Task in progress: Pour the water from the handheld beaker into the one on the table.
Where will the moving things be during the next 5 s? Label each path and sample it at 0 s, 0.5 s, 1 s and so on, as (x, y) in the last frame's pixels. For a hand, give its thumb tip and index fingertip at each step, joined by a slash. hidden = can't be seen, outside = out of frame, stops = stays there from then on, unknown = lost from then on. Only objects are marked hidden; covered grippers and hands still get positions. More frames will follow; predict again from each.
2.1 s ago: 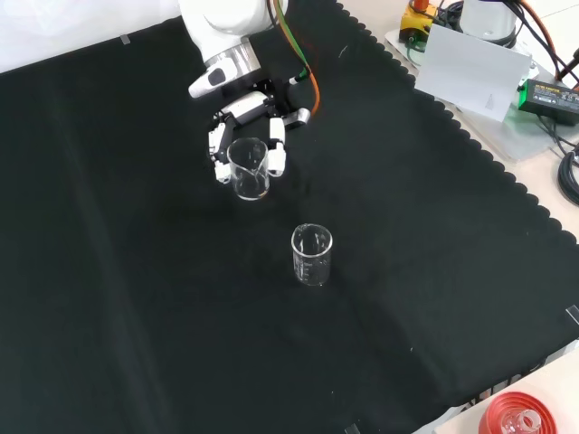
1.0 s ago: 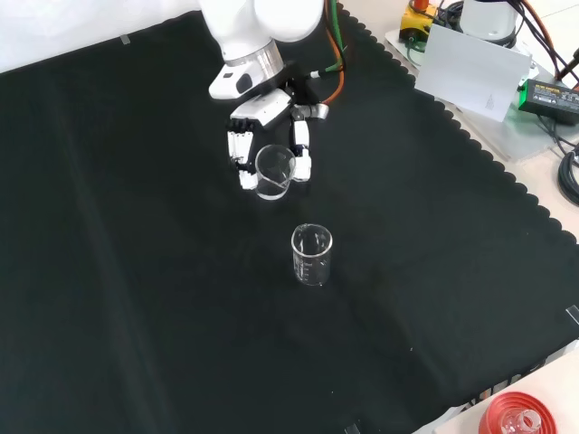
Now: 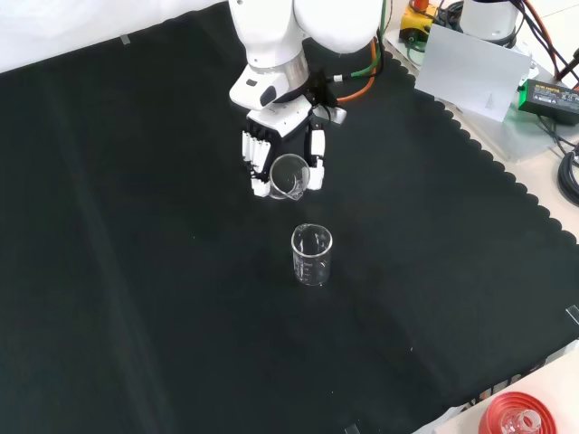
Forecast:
clear glass beaker: (288, 176) (291, 185) (298, 194) (304, 202) (306, 205) (303, 204) stops
white five-fingered robot hand: (314, 186)/(263, 193) (318, 195)/(267, 202) (322, 204)/(272, 211) (327, 212)/(277, 219) (328, 215)/(279, 222) (324, 215)/(274, 221) (320, 214)/(271, 220) stops

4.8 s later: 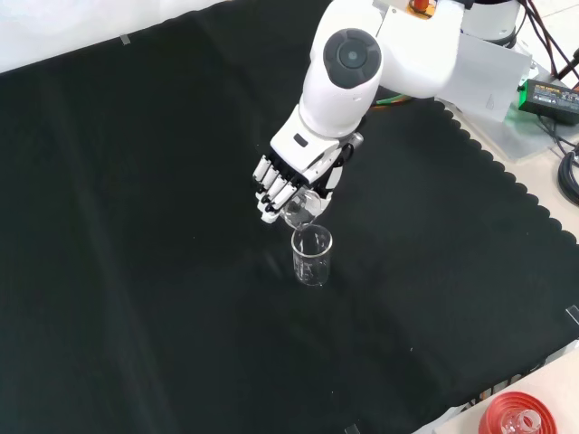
clear glass beaker: (299, 203) (303, 203) (305, 204) (306, 205) (308, 205) stops
white five-fingered robot hand: (318, 212)/(270, 220) (321, 212)/(273, 221) (322, 211)/(275, 221) (324, 211)/(276, 221) (325, 211)/(278, 222) (325, 212)/(280, 223) stops

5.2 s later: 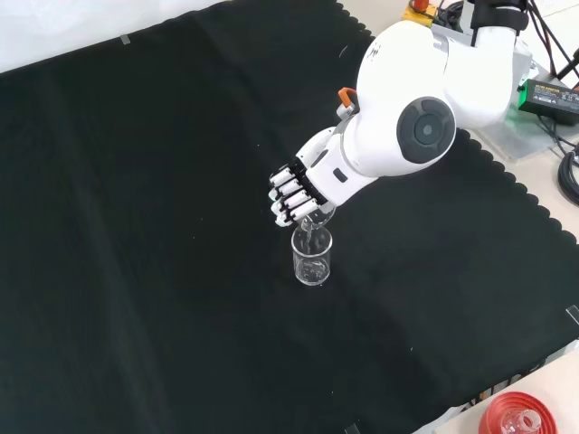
clear glass beaker: (312, 206) (311, 205) (312, 205) (313, 205) (313, 204) (312, 203) (310, 200) (306, 198) (303, 194) (303, 189) (301, 185)
white five-fingered robot hand: (325, 210)/(284, 224) (324, 210)/(283, 223) (325, 209)/(284, 223) (325, 209)/(284, 223) (325, 208)/(284, 223) (324, 207)/(283, 222) (322, 205)/(281, 219) (321, 202)/(277, 215) (321, 199)/(274, 209) (322, 196)/(274, 204) (321, 194)/(271, 200)

